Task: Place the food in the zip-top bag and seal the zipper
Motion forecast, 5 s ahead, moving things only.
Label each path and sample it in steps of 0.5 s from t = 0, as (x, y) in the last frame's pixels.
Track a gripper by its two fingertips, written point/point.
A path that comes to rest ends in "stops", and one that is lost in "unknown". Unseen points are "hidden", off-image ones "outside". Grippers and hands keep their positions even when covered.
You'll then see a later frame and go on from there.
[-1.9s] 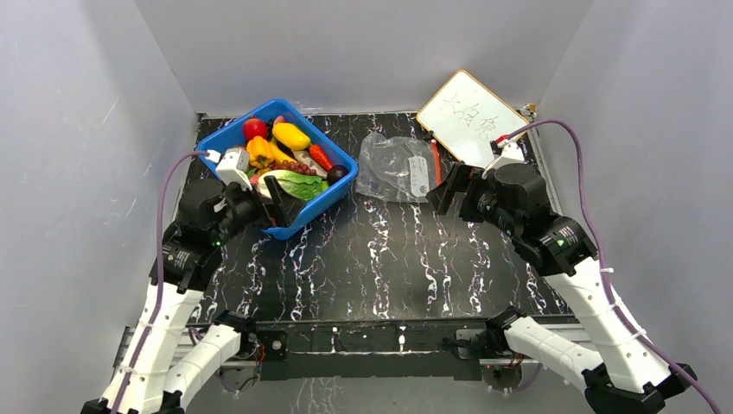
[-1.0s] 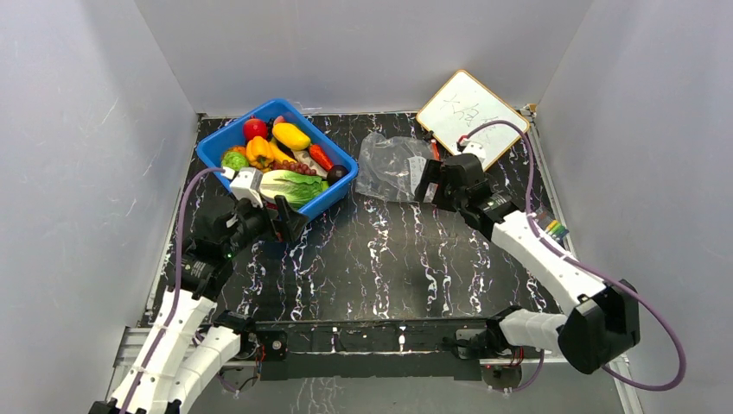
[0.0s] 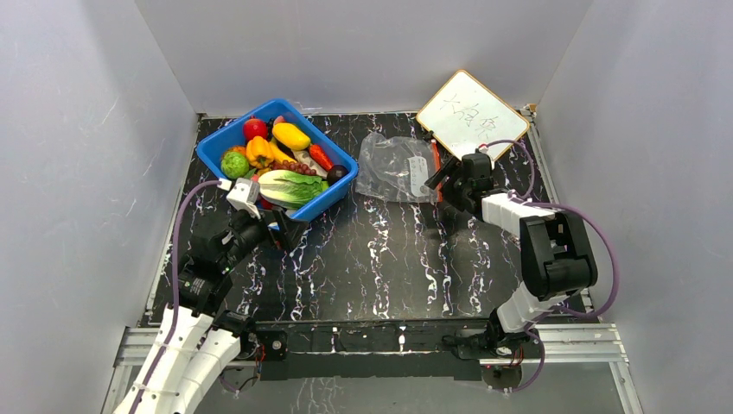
clear zip-top bag with red zipper: (397, 168) (396, 166) (407, 170) (410, 181) (402, 204) (392, 215) (383, 222) stops
robot's left gripper: (280, 213)/(308, 221) (279, 212)/(307, 222) (281, 215)/(309, 223) (300, 214)/(322, 222) (317, 199)/(335, 205) (339, 205)/(357, 203) (362, 203)/(376, 194) (366, 204)/(375, 197) (361, 208)/(374, 199) (356, 202)/(366, 196) (355, 203)/(366, 197)
robot's right gripper: (428, 183)/(444, 195) (431, 195)/(432, 196) (440, 193)/(440, 193) (437, 187)/(437, 187) (420, 213)/(420, 213) (414, 235)/(414, 235) (403, 245)/(403, 245) stops

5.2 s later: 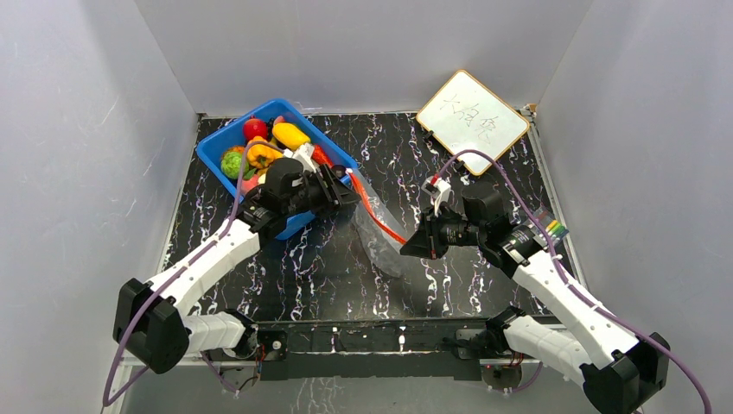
clear zip-top bag with red zipper: (378, 225) (378, 225) (379, 225) (382, 226) (384, 227) (382, 222) (378, 216) (379, 214) (395, 205) (402, 214) (400, 214)
robot's left gripper: (353, 202)/(360, 198) (353, 199)/(359, 195) (357, 199)/(362, 195) (366, 196)/(371, 193) (373, 196)/(373, 196) (371, 192)/(371, 192) (369, 190)/(369, 190) (365, 194)/(365, 194) (363, 189)/(372, 187) (379, 206)/(392, 200) (384, 197)/(384, 197)
robot's right gripper: (401, 250)/(401, 250) (401, 250)/(401, 250) (401, 251)/(401, 251) (400, 252)/(400, 252) (397, 232)/(408, 228) (390, 191)/(407, 191) (368, 200)/(388, 198) (410, 193)/(410, 193) (417, 198)/(417, 198) (404, 200)/(404, 200) (414, 198)/(418, 198)

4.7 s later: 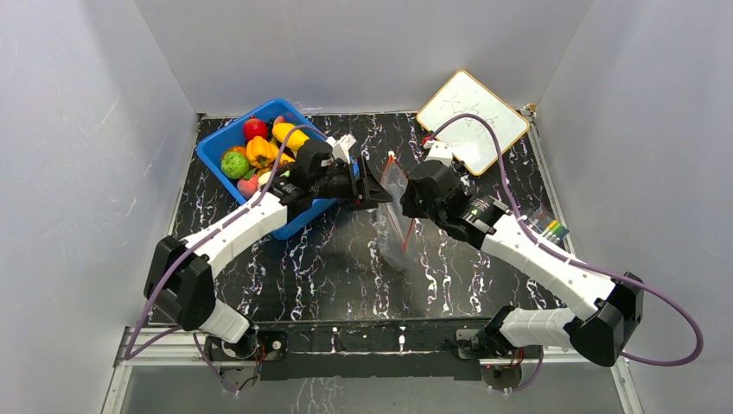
clear zip-top bag with red zipper: (397, 214) (403, 214) (415, 215) (433, 217) (445, 222) (433, 227) (421, 227) stops
robot's left gripper: (379, 204)/(391, 199) (388, 197)/(388, 197) (383, 198)/(385, 197) (365, 200)/(392, 197) (318, 182)/(351, 184) (286, 187)/(315, 171) (278, 161)/(302, 144) (280, 150)/(302, 133) (282, 146)/(301, 129) (285, 151)/(302, 134) (290, 149)/(300, 139)
robot's right gripper: (403, 200)/(403, 200) (422, 198)/(424, 198) (441, 193)/(441, 193) (447, 195)/(447, 195) (451, 193)/(451, 193) (413, 221)/(413, 221) (407, 213)/(407, 213) (408, 214)/(408, 214) stops

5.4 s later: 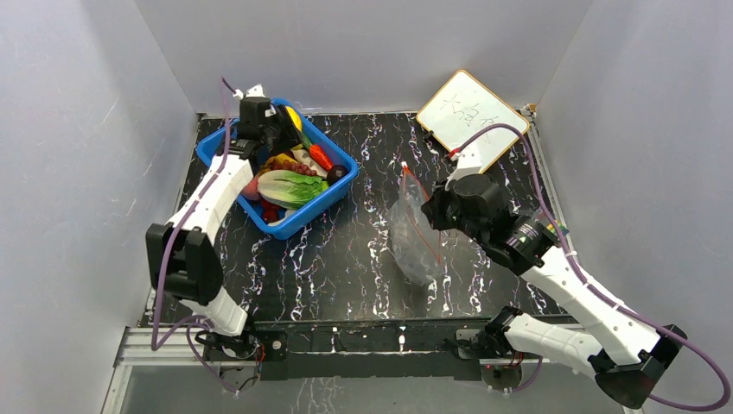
clear zip-top bag with red zipper: (416, 229) (430, 216) (417, 222) (404, 223) (397, 224) (389, 229) (385, 234) (386, 236) (388, 231) (389, 225) (390, 223)
yellow mango: (289, 121) (314, 168) (333, 205) (348, 220) (362, 228) (363, 227) (366, 233) (375, 246) (382, 246) (388, 247) (389, 247)
robot's left gripper: (287, 143)/(300, 136) (313, 191)/(324, 187) (327, 216)/(334, 213) (344, 236)/(350, 234) (356, 243)/(363, 239) (357, 244)/(365, 239) (353, 241)/(363, 236) (342, 231)/(359, 225) (335, 240)/(350, 235) (344, 228)/(358, 222) (351, 212)/(365, 207)
robot's right gripper: (424, 207)/(424, 207) (431, 194)/(431, 194) (399, 215)/(399, 215) (388, 210)/(388, 210) (386, 214)/(386, 214) (382, 222)/(382, 222) (370, 230)/(370, 230) (382, 221)/(382, 221) (386, 213)/(386, 213) stops

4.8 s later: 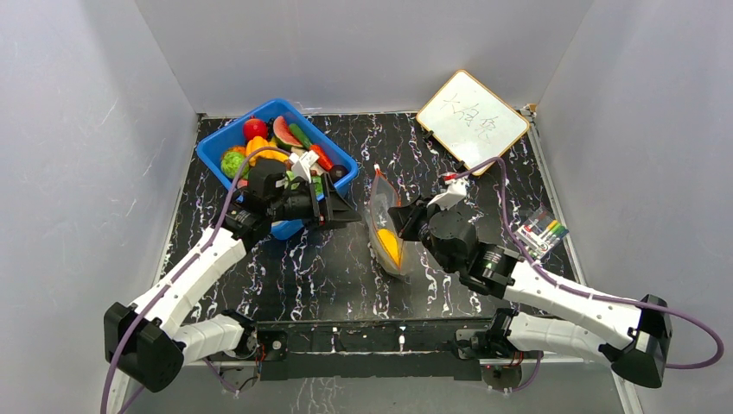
clear zip-top bag with red zipper: (391, 224) (387, 222) (381, 220) (386, 217) (395, 215) (411, 220) (440, 223) (428, 228) (419, 232) stops
yellow mango: (389, 247) (388, 246) (384, 243) (386, 241) (396, 239) (418, 246) (450, 250) (443, 253) (437, 253) stops
robot's left gripper: (348, 223)/(361, 218) (351, 214)/(367, 208) (362, 211)/(362, 211) (364, 190)/(364, 190) (370, 192)/(370, 192) (371, 203)/(379, 202) (333, 181)/(362, 183) (288, 181)/(321, 182) (263, 194)/(288, 173) (271, 194)/(286, 165) (275, 198)/(287, 170)
robot's right gripper: (391, 209)/(391, 209) (385, 206)/(385, 206) (390, 205)/(392, 205) (419, 193)/(419, 193) (441, 198)/(441, 198) (440, 208)/(440, 208) (454, 200)/(454, 200) (416, 213)/(416, 213) (411, 214)/(411, 214) (407, 216)/(407, 216) (404, 214)/(404, 214)

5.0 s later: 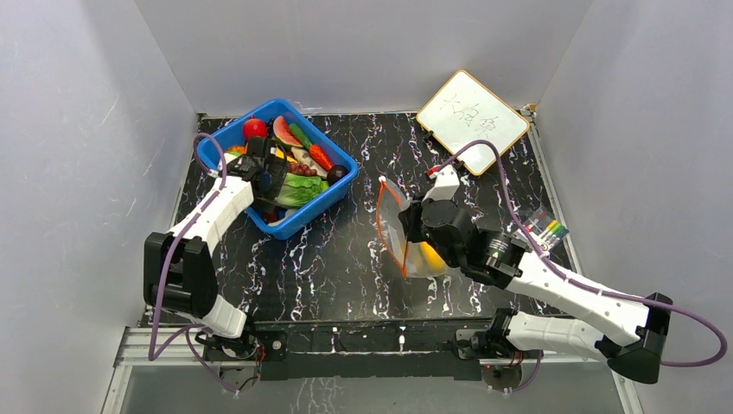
clear zip-top bag with red zipper: (416, 231) (412, 231) (409, 231) (405, 231) (402, 227) (399, 221) (397, 216) (396, 213) (396, 210) (408, 212) (419, 214)
yellow mango: (432, 252) (432, 253) (428, 252) (421, 250) (414, 247) (406, 242) (401, 237) (401, 233) (401, 229) hidden hidden
green and white napa cabbage: (292, 189) (292, 190) (292, 190) (292, 192) (292, 186) (292, 177) (301, 180) (324, 202) (343, 221) (362, 237) (379, 252)
robot's left gripper: (274, 201)/(285, 173) (277, 202)/(286, 179) (277, 201)/(283, 183) (275, 200)/(279, 185) (268, 194)/(273, 182) (263, 174)/(270, 166) (292, 174)/(299, 170) (318, 196)/(323, 195) (328, 211)/(331, 211) (365, 231)/(367, 230) (369, 241)/(372, 239)
robot's right gripper: (401, 214)/(401, 214) (399, 214)/(399, 214) (396, 214)/(396, 214) (398, 213)/(398, 213) (404, 211)/(404, 211) (411, 198)/(411, 198) (423, 183)/(423, 183) (417, 179)/(417, 179) (423, 169)/(423, 169) (437, 163)/(437, 163) (409, 205)/(409, 205)

